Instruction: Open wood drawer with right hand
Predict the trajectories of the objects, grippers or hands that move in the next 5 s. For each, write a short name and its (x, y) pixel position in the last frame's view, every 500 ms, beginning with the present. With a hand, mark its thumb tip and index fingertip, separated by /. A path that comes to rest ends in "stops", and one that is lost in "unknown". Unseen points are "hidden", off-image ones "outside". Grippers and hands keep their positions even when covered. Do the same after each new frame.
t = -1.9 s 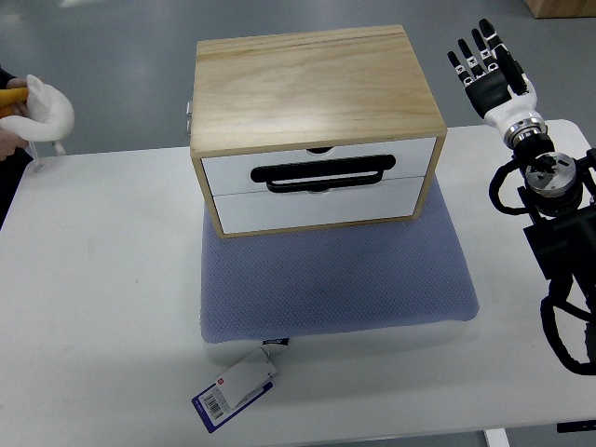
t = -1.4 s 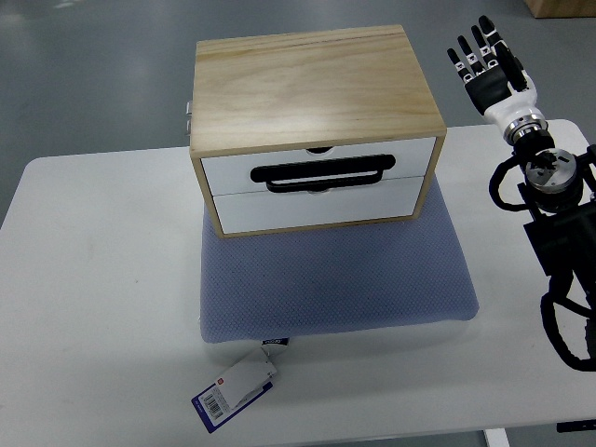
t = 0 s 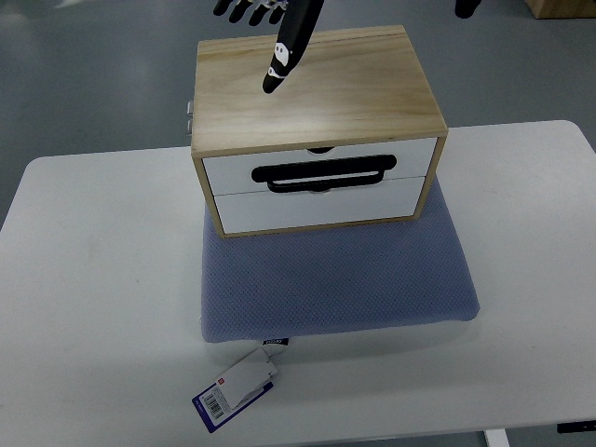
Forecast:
white-fronted wooden drawer with black handle: (319, 168) (319, 168) (319, 168) (319, 168) (319, 168) (319, 168) (319, 168) (319, 170) (320, 176) (321, 179) (322, 183)
right robot hand: (267, 89)/(273, 21) (282, 146)/(282, 83) (297, 202)/(291, 143) (331, 209)/(322, 156) (344, 215)/(336, 164) (355, 221)/(347, 173) (361, 226)/(354, 179) (361, 232)/(355, 184) (362, 238)/(354, 193) (361, 242)/(353, 199) (361, 248)/(352, 206)

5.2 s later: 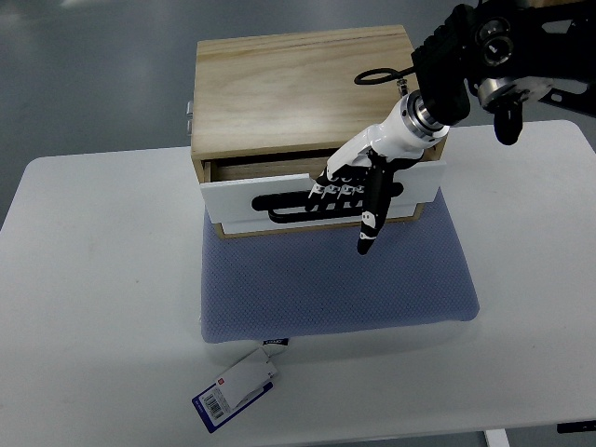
right robot hand: (361, 251)/(352, 210) (363, 258)/(354, 214) (361, 264)/(351, 221) (361, 268)/(350, 226) (364, 269)/(352, 226) (361, 274)/(349, 232) (357, 261)/(344, 217) (357, 142)/(344, 106) (399, 100)/(385, 67) (449, 78)/(435, 46) (500, 56)/(486, 26)

